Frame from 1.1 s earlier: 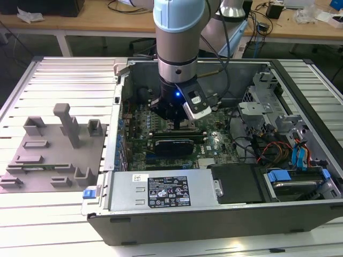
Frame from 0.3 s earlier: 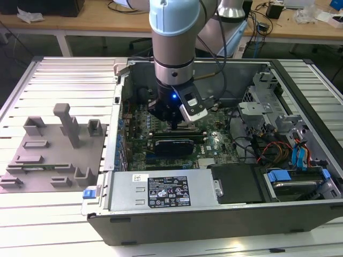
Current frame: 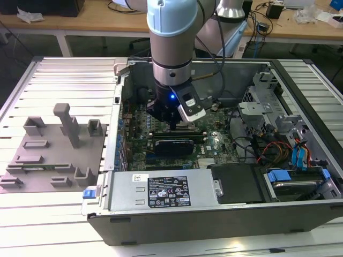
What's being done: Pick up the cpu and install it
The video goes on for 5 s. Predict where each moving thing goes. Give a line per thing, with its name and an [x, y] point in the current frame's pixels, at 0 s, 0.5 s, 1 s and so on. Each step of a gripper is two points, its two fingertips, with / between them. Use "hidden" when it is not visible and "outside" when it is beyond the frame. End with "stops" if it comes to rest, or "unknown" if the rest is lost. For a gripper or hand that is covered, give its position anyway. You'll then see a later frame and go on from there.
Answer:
gripper: [172, 129]/[172, 129] [169, 129]/[168, 129] [168, 129]/[168, 129] [168, 131]/[167, 131] [167, 131]/[167, 131] [166, 131]/[166, 131] [165, 131]/[165, 131] [165, 131]/[165, 131] [165, 128]/[165, 128] [166, 122]/[166, 122] [172, 122]/[172, 122]

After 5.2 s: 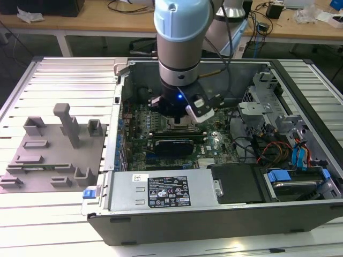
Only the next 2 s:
gripper: [177, 122]/[176, 122] [184, 121]/[184, 121] [185, 119]/[184, 119] stops

